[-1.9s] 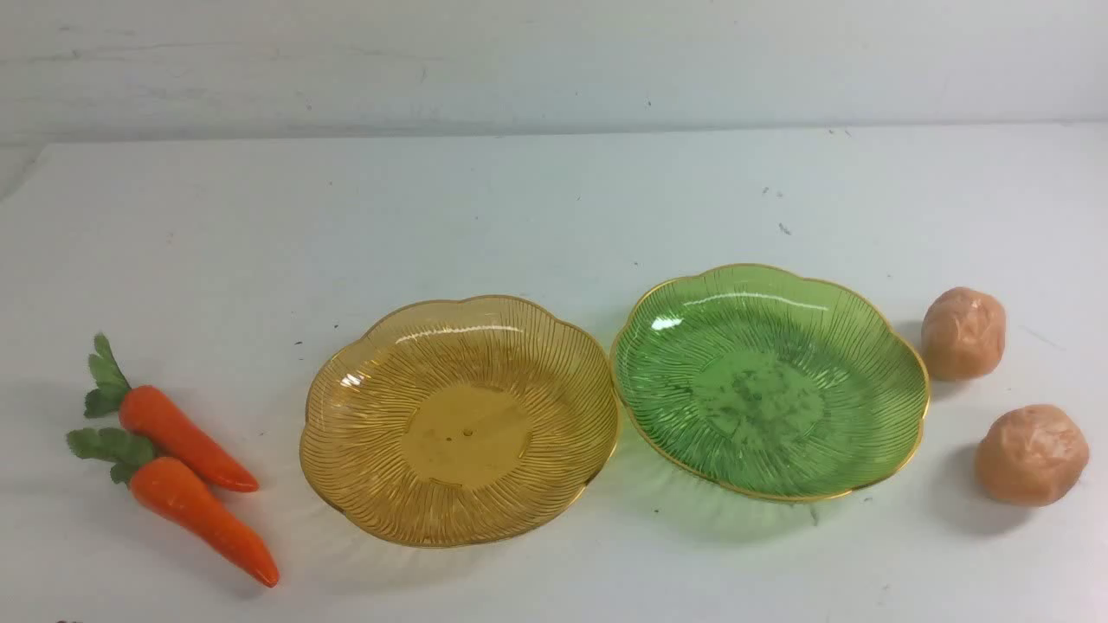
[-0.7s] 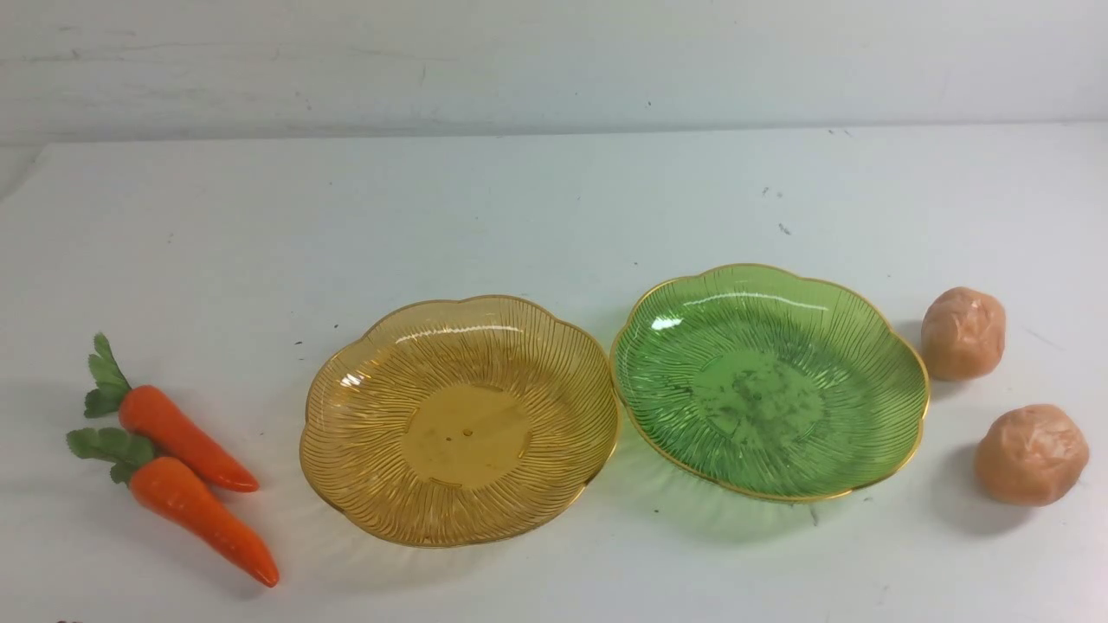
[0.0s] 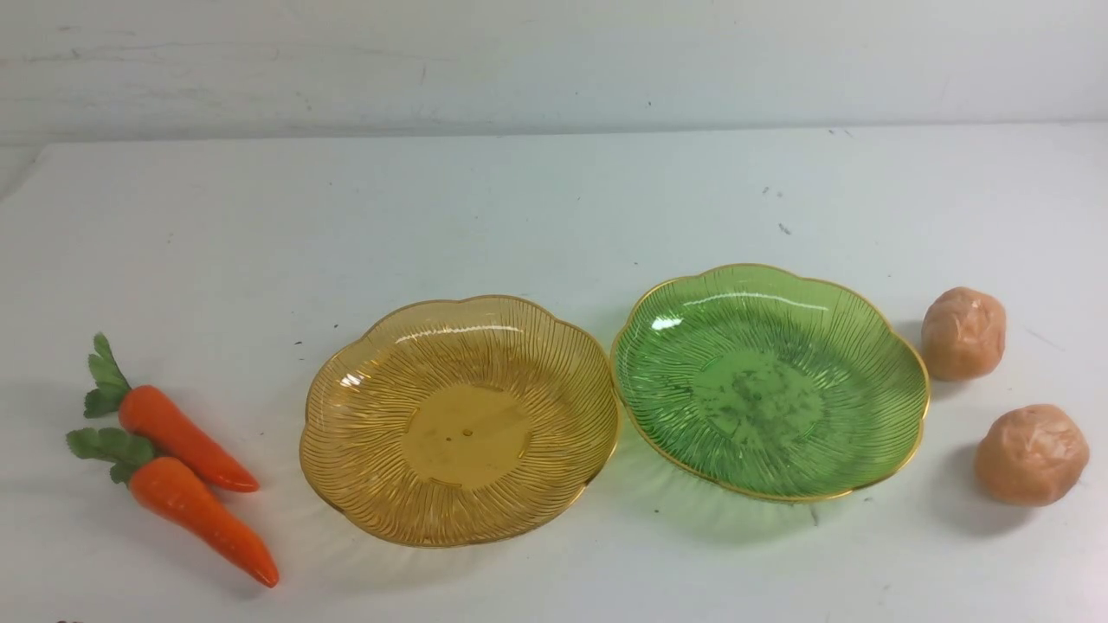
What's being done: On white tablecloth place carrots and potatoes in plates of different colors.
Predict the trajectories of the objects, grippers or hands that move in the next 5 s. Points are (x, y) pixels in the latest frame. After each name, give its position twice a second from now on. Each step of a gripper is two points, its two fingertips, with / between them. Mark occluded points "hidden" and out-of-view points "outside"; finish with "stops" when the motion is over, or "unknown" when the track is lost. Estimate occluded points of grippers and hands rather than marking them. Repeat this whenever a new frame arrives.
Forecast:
large brown potato: (1030, 455) (1030, 455) (1030, 455) (1030, 455) (1038, 462) (1089, 389) (1014, 373) (906, 376) (819, 379) stops
right gripper: outside outside outside (1013, 407)/(1106, 436) (985, 445)/(1093, 486) (1027, 397)/(1104, 421) (1024, 340)/(1097, 343) (1006, 287)/(1084, 270) (983, 250)/(1066, 224) (940, 278)/(1032, 291) (936, 318)/(1023, 332)

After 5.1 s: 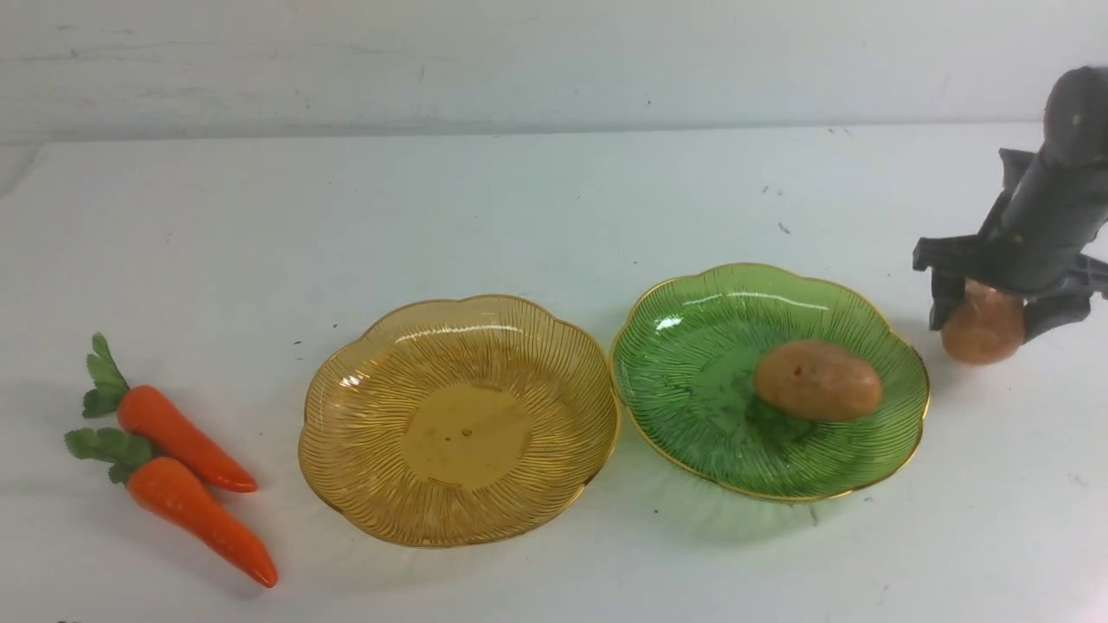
large brown potato: (817, 381) (817, 381) (824, 384) (835, 392) (836, 400) stops
small brown potato: (983, 318) (931, 135) (741, 318) (689, 388) (720, 363) (731, 367) (728, 368) stops
orange carrot with green leaves: (180, 502) (180, 502) (180, 502) (180, 502) (180, 502) (180, 502) (182, 502) (173, 505) (155, 511) (154, 464) (261, 359)
left gripper: outside outside outside outside outside outside (145, 514)/(61, 601) (153, 520)/(73, 591) (165, 531)/(94, 576) (190, 492)/(121, 516) (217, 391)/(134, 409)
right gripper: (937, 327)/(1023, 339) (876, 138)/(973, 151) (716, 301)/(807, 282) (692, 336)/(781, 315) outside outside outside outside outside outside outside

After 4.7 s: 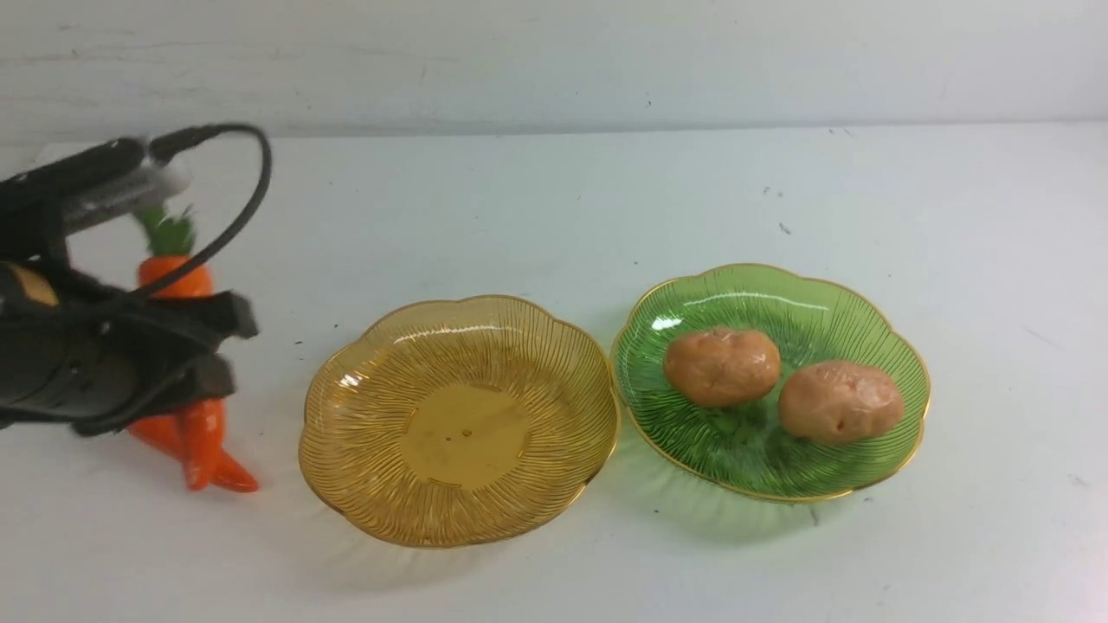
orange carrot with green leaves: (185, 344) (327, 372) (469, 400) (488, 403) stops
orange carrot with green leaves: (166, 424) (166, 424) (166, 424) (166, 424) (149, 410) (214, 378) (397, 352) (418, 414) stops
left gripper: (225, 379)/(144, 403) (210, 401)/(125, 415) (194, 423)/(106, 426) (188, 417)/(108, 445) (178, 418)/(110, 443) (245, 404)/(184, 419) (411, 369)/(341, 376) (390, 362)/(327, 365) (358, 352)/(328, 354) (334, 367)/(312, 368) (237, 366)/(213, 368)

